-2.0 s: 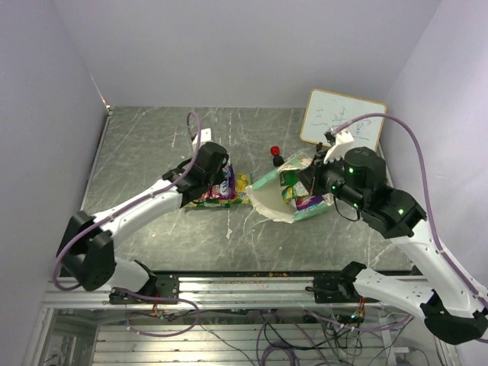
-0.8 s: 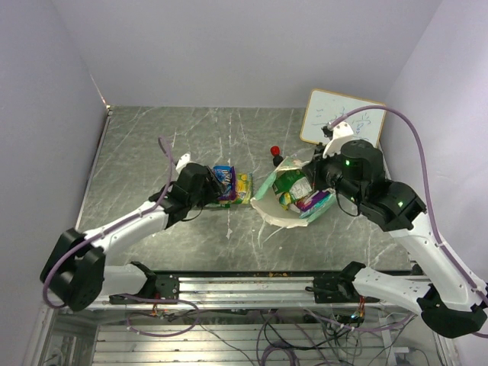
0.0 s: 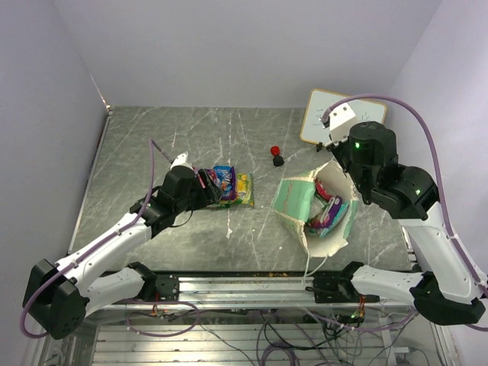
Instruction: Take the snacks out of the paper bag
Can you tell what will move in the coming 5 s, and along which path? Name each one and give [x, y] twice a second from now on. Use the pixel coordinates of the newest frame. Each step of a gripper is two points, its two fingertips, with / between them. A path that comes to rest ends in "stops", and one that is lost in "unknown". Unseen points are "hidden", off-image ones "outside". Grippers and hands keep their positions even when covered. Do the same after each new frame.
green paper bag: [317, 210] [316, 207] [314, 204] [319, 192] [319, 197] [319, 201] [322, 201] stops
purple Fox's candy packet: [326, 214] [326, 212] [326, 209] [328, 198] [328, 204] [329, 208] [330, 207] [330, 207] [332, 206] [335, 204] [332, 201]
teal snack packet: [332, 220] [331, 217] [330, 215] [331, 205] [330, 211] [329, 216] [329, 215] [329, 214] [331, 214] hidden [331, 204]
green snack packet: [316, 205] [317, 202] [317, 200] [318, 187] [318, 189] [319, 191] [320, 189] [323, 189] [324, 188] [324, 185] [320, 182]
small red snack packet: [323, 191] [324, 190] [325, 188] hidden hidden hidden hidden hidden hidden [339, 181] [333, 178]
robot's left gripper: [206, 197]/[221, 192] [210, 198]/[225, 194] [215, 189]/[230, 187] [212, 187]/[227, 187] [217, 188]/[231, 189] [251, 200]/[264, 205] [290, 213]/[298, 221] [317, 206]/[320, 208] [321, 204]/[331, 214] [323, 209]/[338, 226] [320, 212]/[321, 213]
robot's right gripper: [347, 142]/[348, 142] [300, 180]/[301, 180] [342, 143]/[343, 143] [366, 119]/[367, 118] [319, 154]/[320, 154] [312, 159]/[313, 158] [324, 153]/[325, 152] stops

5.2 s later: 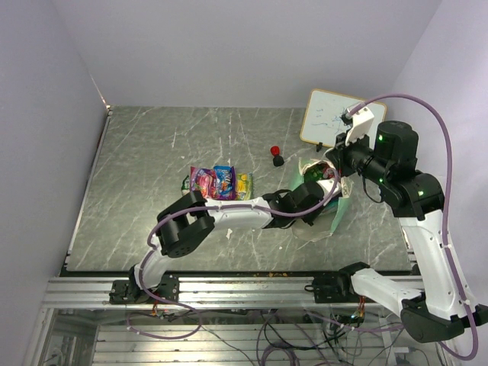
green paper bag: [323, 199] [320, 200] [319, 200] [319, 199] [318, 198] [316, 195] [317, 192] [318, 191] [317, 191] [316, 194] [312, 199]
purple Fox's candy packet: [330, 201] [329, 198] [325, 199] [319, 200] [308, 196] [270, 166] [202, 174] [163, 201] [170, 196] stops
teal snack packet: [331, 204] [331, 206] [330, 207] [328, 209] [326, 210] [321, 210] [321, 210] [321, 210] [321, 210] [320, 211] [319, 213]
green snack packet: [319, 181] hidden hidden hidden hidden [307, 194] stops
small red snack packet: [329, 175] [320, 173] [320, 176] [323, 181] [325, 184] [324, 186] [323, 187] [323, 187] [323, 187] [323, 187] hidden
robot's left gripper: [318, 211]/[320, 213] [320, 205]/[322, 208] [322, 207]/[323, 207] [316, 204]/[316, 204] [304, 201]/[304, 201] [282, 161]/[282, 161] [198, 141]/[198, 141] [160, 181]/[160, 181] [171, 181]/[171, 181] [175, 183]/[192, 176] [224, 152]/[244, 147]
robot's right gripper: [327, 154]/[327, 153] [326, 153]/[327, 153] [327, 153]/[328, 152] [326, 149]/[327, 149] [330, 145]/[330, 145] [330, 145]/[331, 145] [328, 144]/[329, 144] [327, 143]/[328, 143] [327, 144]/[328, 143] [329, 145]/[330, 145] [312, 154]/[313, 154]

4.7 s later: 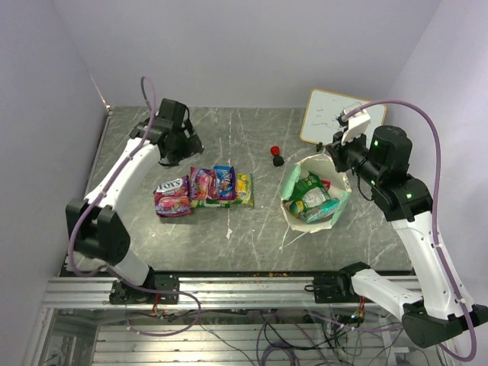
green paper bag: [316, 194] [310, 203] [308, 207] [309, 207] [309, 207] [309, 209] [308, 210] [307, 209] [307, 206] [309, 201] [314, 191]
teal snack packet: [320, 211] [318, 215] hidden hidden hidden hidden [324, 211] [323, 209] hidden hidden [306, 189]
small red snack packet: [323, 187] hidden hidden hidden hidden hidden [313, 185] [313, 185] hidden hidden hidden
robot's left gripper: [180, 164]/[202, 153] [258, 175]/[276, 179] [294, 217]/[304, 231] [298, 221]/[302, 227] [307, 216]/[318, 231] [310, 213]/[321, 228] [315, 218]/[323, 228] [316, 211]/[327, 226] [315, 215]/[315, 215] [313, 210]/[313, 210] [310, 185]/[310, 185]
robot's right gripper: [327, 146]/[328, 145] [298, 171]/[299, 171] [298, 171]/[298, 171] [301, 164]/[302, 163] [303, 165]/[304, 164] [305, 166]/[306, 165] [306, 165]/[306, 165] [307, 163]/[308, 162] [314, 158]/[314, 157] [327, 146]/[328, 146] [344, 134]/[345, 133]

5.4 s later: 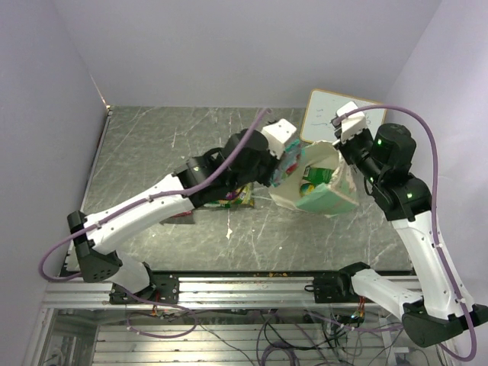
green paper bag: [316, 181] [309, 183] [307, 185] [306, 187] [311, 190] [327, 191] [333, 199] [329, 207] [327, 209] stops
teal snack packet: [287, 162] [230, 139] [187, 168] [167, 200] [172, 199] stops
green snack packet: [316, 181] [310, 188] [310, 188] [309, 189] [308, 194] [325, 194] [329, 194] [324, 196] stops
small red snack packet: hidden hidden hidden hidden [303, 213] [326, 209] [339, 206] [338, 206] hidden hidden [330, 215]
robot's left gripper: [278, 162]/[278, 162] [234, 132]/[234, 132] [172, 155]/[172, 155] [175, 187]/[175, 187] [191, 193]/[204, 195] [195, 177]/[219, 179] [203, 180]/[226, 181] [227, 179]/[245, 180] [298, 215]/[306, 224] [327, 226]/[328, 228] [323, 221]/[324, 222]
robot's right gripper: [340, 134]/[341, 133] [318, 159]/[319, 159] [323, 157]/[324, 156] [326, 154]/[327, 154] [339, 150]/[340, 150] [361, 132]/[361, 131] [335, 149]/[336, 148] [306, 187]/[306, 187] [312, 177]/[313, 176] [318, 168]/[319, 167] [323, 167]/[324, 166]

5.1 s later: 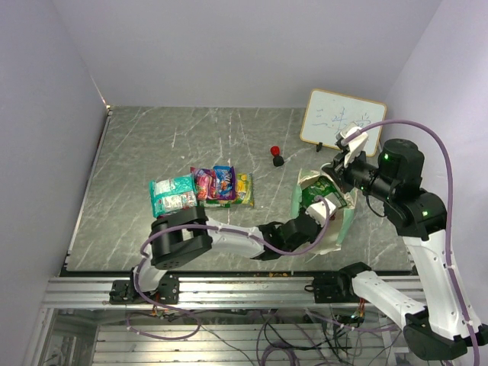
green paper bag: [324, 211] [323, 209] [322, 205] [319, 200] [318, 199] [322, 201] [321, 201] [315, 189] [310, 190] [302, 199] [300, 205]
green snack packet: [322, 195] [321, 194] [320, 193] [321, 190] [321, 190] [313, 186] [287, 169] [218, 156] [180, 171] [172, 186] [172, 188]
small red snack packet: [330, 215] hidden hidden hidden [320, 212] hidden hidden [313, 201] [313, 196] [313, 192] hidden
robot's left gripper: [321, 219]/[323, 221] [318, 212]/[329, 221] [308, 205]/[324, 218] [312, 205]/[313, 205] [317, 202]/[317, 202] [305, 208]/[305, 208] [271, 184]/[271, 184] [203, 164]/[203, 164] [170, 186]/[170, 186] [176, 194]/[186, 196] [183, 177]/[207, 178]
robot's right gripper: [323, 167]/[324, 166] [324, 166]/[324, 165] [324, 167]/[325, 167] [326, 167]/[327, 166] [334, 156]/[335, 155] [342, 154]/[343, 153] [341, 149]/[342, 148] [344, 142]/[345, 142] [332, 137]/[333, 136] [304, 183]/[305, 182] [311, 179]/[311, 178]

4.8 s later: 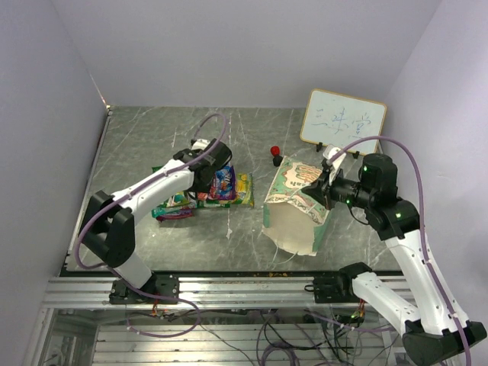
green paper bag: [298, 207] [302, 202] [298, 206] [298, 202] [300, 200] [301, 199] [302, 198] [305, 198] [308, 193] [301, 196] [300, 198]
small red snack packet: hidden [312, 195] hidden hidden [303, 200] [306, 197] [308, 197] hidden [310, 184] [305, 191] [299, 204]
robot's left gripper: [177, 187]/[196, 189] [192, 181]/[216, 180] [198, 188]/[221, 187] [240, 201]/[254, 208] [281, 231]/[282, 233] [295, 226]/[295, 227] [296, 219]/[299, 221] [297, 206]/[308, 214] [301, 198]/[307, 202] [299, 200]/[300, 200] [292, 212]/[292, 213]
robot's right gripper: [302, 189]/[303, 188] [317, 172]/[318, 172] [289, 204]/[289, 203] [296, 174]/[297, 174] [298, 168]/[299, 167] [301, 166]/[301, 165] [302, 167]/[303, 166] [302, 165]/[303, 164] [303, 166]/[304, 165] [303, 162]/[304, 162] [309, 159]/[309, 159]

